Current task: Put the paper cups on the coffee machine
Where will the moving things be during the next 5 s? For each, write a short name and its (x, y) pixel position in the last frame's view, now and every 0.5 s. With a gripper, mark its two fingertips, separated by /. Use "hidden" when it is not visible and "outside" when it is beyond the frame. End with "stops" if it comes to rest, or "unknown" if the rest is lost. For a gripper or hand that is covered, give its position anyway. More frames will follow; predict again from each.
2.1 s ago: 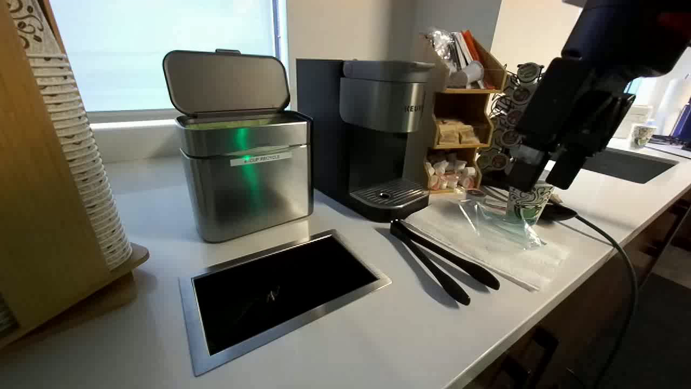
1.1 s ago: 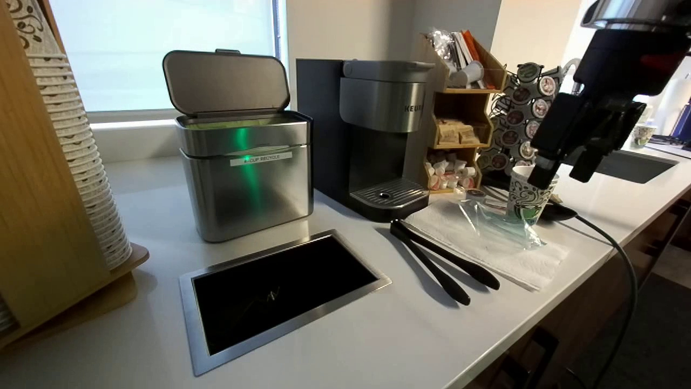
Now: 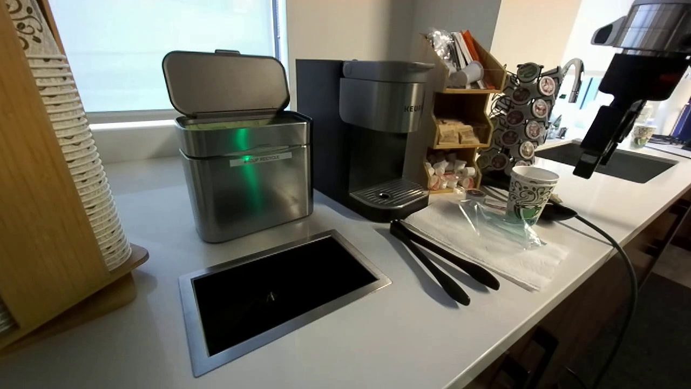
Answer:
patterned paper cup: (529, 196) (529, 196) (529, 196) (529, 196) (529, 196) (529, 196) (529, 196) (530, 195) (534, 187) (538, 155) (533, 91)
gripper: (597, 164)/(582, 177) (591, 164)/(584, 179) (582, 162)/(583, 182) (543, 150)/(547, 167) (532, 168)/(536, 178) (541, 177)/(540, 185) (536, 181)/(531, 185) (536, 179)/(529, 184) (529, 183)/(528, 184) (541, 141)/(540, 142) (551, 95)/(551, 96)

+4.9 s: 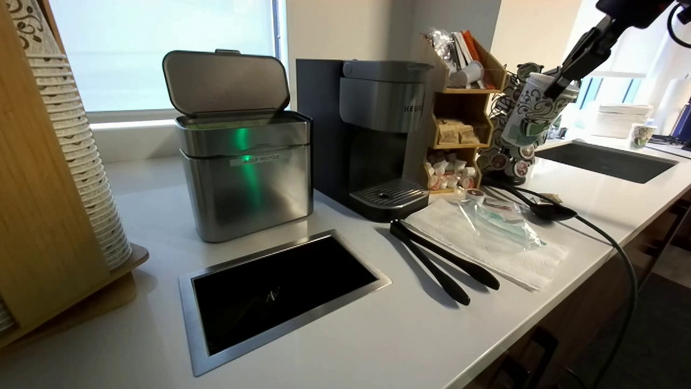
patterned paper cup: (537, 109) (522, 40) (487, 7) hidden hidden hidden hidden hidden (435, 1) (422, 4) (411, 5)
gripper: (549, 96)/(549, 97) (535, 32)/(535, 33) outside outside outside outside outside outside outside outside outside

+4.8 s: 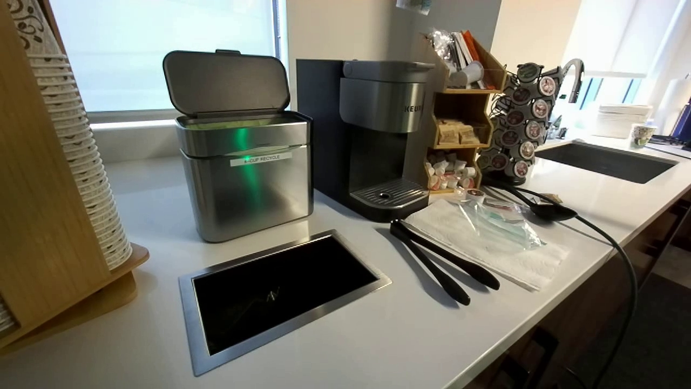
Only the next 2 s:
patterned paper cup: (415, 4) (406, 6) (415, 9) (414, 14) (414, 22)

